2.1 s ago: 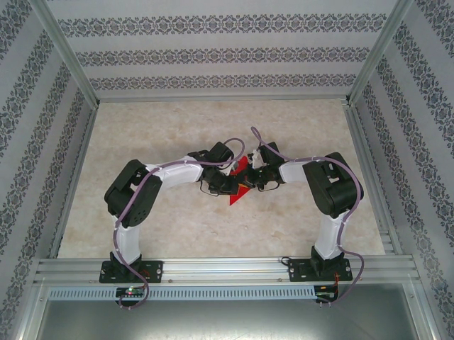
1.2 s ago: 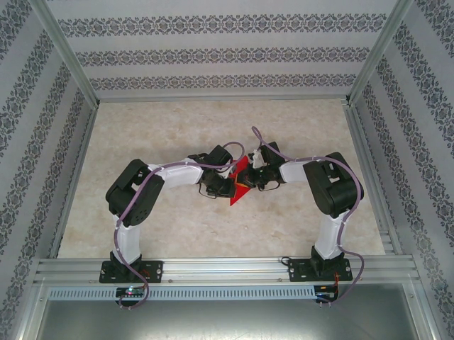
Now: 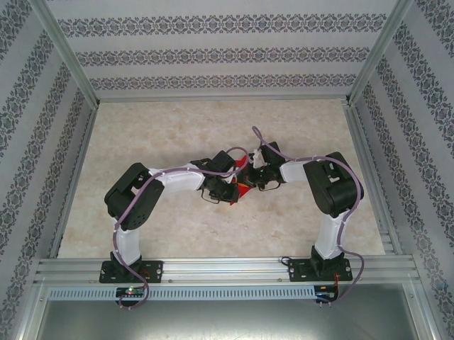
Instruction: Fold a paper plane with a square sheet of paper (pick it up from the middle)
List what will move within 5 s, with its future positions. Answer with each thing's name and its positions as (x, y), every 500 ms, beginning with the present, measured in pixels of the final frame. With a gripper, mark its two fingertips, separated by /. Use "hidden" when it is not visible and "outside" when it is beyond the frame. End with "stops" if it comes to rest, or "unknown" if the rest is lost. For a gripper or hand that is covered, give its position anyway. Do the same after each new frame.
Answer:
robot's right gripper: (237, 182)/(237, 182) (237, 181)/(237, 182) (241, 177)/(242, 178) (234, 185)/(234, 185) (236, 187)/(236, 187) (237, 185)/(237, 185) (237, 184)/(237, 184) (237, 183)/(237, 183) (242, 175)/(242, 175) (244, 169)/(244, 169) (245, 164)/(245, 164)

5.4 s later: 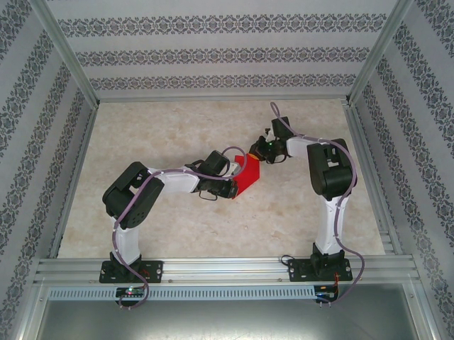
red paper sheet: (246, 174) (245, 175) (244, 175) (243, 176) (243, 176) (243, 176) (243, 176) (242, 176) (241, 175) (238, 171) (234, 161)
robot's left gripper: (234, 195)/(234, 195) (235, 194)/(236, 194) (232, 190)/(237, 191) (223, 186)/(232, 187) (226, 193)/(233, 194) (227, 192)/(232, 192) (227, 192)/(231, 192) (227, 191)/(231, 192) (224, 181)/(231, 181) (216, 175)/(227, 174) (208, 173)/(220, 165)
robot's right gripper: (251, 154)/(251, 154) (256, 149)/(257, 150) (256, 158)/(261, 162) (243, 170)/(249, 174) (242, 169)/(248, 174) (241, 170)/(246, 174) (240, 172)/(246, 176) (237, 169)/(242, 173) (235, 170)/(237, 172) (233, 165)/(233, 165) (228, 147)/(228, 147)

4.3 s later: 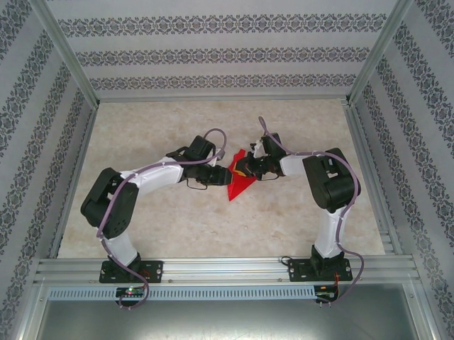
red paper sheet: (240, 175) (236, 165) (232, 155) (228, 144) (228, 145) (228, 146) (230, 146) (225, 147) (219, 153) (222, 168) (224, 183)
robot's left gripper: (221, 181)/(230, 181) (208, 174)/(220, 170) (212, 170)/(220, 160) (220, 161)/(223, 152) (222, 158)/(223, 153) (222, 156)/(222, 155) (221, 158)/(222, 157) (221, 159)/(221, 159) (198, 160)/(198, 160) (204, 182)/(205, 183) (223, 204)/(225, 208)
robot's right gripper: (234, 170)/(234, 170) (230, 152)/(230, 152) (227, 142)/(227, 142) (227, 137)/(227, 137) (227, 138)/(227, 138) (227, 139)/(227, 139) (229, 140)/(229, 140) (230, 141)/(231, 145) (243, 144)/(248, 152) (253, 146)/(258, 153) (256, 145)/(261, 153)

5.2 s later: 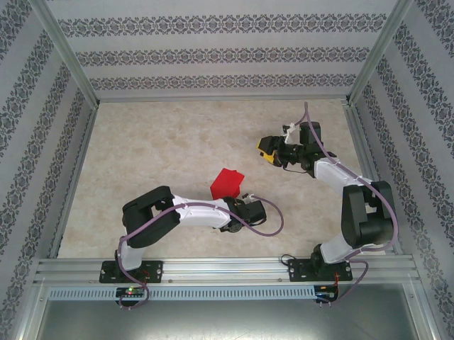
robot's left gripper: (223, 204)/(226, 211) (233, 201)/(243, 214) (188, 181)/(203, 183) (190, 186)/(204, 184) (195, 190)/(208, 188) (205, 195)/(216, 191) (210, 194)/(218, 190) (216, 186)/(223, 183) (219, 185)/(220, 184) (222, 186)/(223, 186) (220, 189)/(220, 189)
robot's right gripper: (255, 147)/(260, 154) (245, 165)/(249, 170) (226, 186)/(227, 187) (223, 199)/(224, 199) (228, 202)/(229, 202) (228, 202)/(228, 202) (228, 202)/(228, 202) (229, 201)/(229, 201) (229, 201)/(229, 201) (232, 202)/(232, 202) (234, 201)/(235, 202)

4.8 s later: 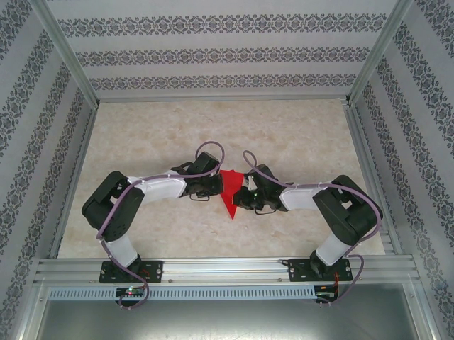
robot's left gripper: (220, 189)/(221, 189) (221, 188)/(221, 188) (223, 189)/(227, 188) (224, 189)/(228, 188) (229, 188)/(229, 188) (232, 191)/(233, 191) (232, 190)/(233, 190) (235, 189)/(236, 189) (238, 188)/(239, 188) stops
robot's right gripper: (233, 202)/(235, 202) (234, 202)/(235, 202) (235, 202)/(235, 202) (235, 202)/(235, 202) (235, 201)/(235, 201) (235, 200)/(235, 200) (238, 196)/(238, 196) (240, 198)/(240, 198) (239, 197)/(239, 197) (240, 198)/(240, 198) (244, 196)/(244, 196)

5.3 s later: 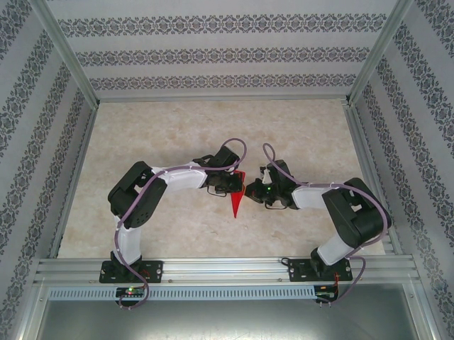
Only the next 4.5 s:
robot's right gripper: (245, 193)/(245, 193) (244, 193)/(244, 193) (244, 193)/(244, 193) (245, 193)/(245, 193) (251, 185)/(251, 185) (255, 183)/(255, 183) (251, 183)/(251, 183) (249, 184)/(249, 184) (250, 185)/(250, 185) (249, 175)/(249, 175)

